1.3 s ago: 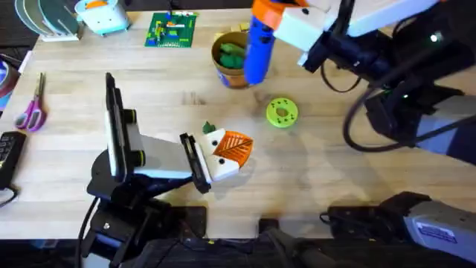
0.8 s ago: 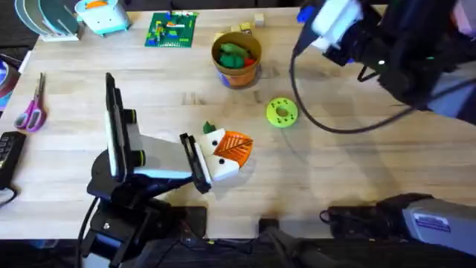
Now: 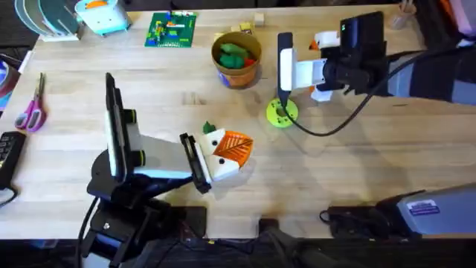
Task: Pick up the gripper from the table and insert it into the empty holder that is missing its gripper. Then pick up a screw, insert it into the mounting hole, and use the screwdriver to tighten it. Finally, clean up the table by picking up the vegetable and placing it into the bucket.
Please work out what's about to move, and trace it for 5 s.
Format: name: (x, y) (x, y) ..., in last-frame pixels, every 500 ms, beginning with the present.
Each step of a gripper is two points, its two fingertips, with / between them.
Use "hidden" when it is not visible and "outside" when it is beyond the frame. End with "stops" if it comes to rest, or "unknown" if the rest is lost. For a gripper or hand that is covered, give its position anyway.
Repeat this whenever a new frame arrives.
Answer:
green toy asparagus bundle: (210, 140) (210, 140) (210, 140) (210, 140) (210, 140) (210, 140) (210, 140) (210, 140) (222, 89) (233, 52) (237, 49)
left gripper: (252, 139)/(253, 141) (243, 121)/(263, 162) (215, 108)/(245, 130) (191, 122)/(225, 131) (186, 136)/(220, 136) (193, 139)/(225, 135) (195, 141)/(225, 137) (201, 141)/(219, 140) (217, 89)/(227, 88) (223, 49)/(238, 47) (221, 40)/(243, 35)
right gripper: (309, 89)/(309, 48) (306, 65)/(335, 17) (308, 37)/(342, 4) (305, 38)/(340, 4) (304, 38)/(339, 4) (304, 38)/(339, 4) (304, 39)/(339, 5) (303, 40)/(338, 6) (303, 40)/(338, 6) (303, 45)/(332, 17) (303, 53)/(320, 36)

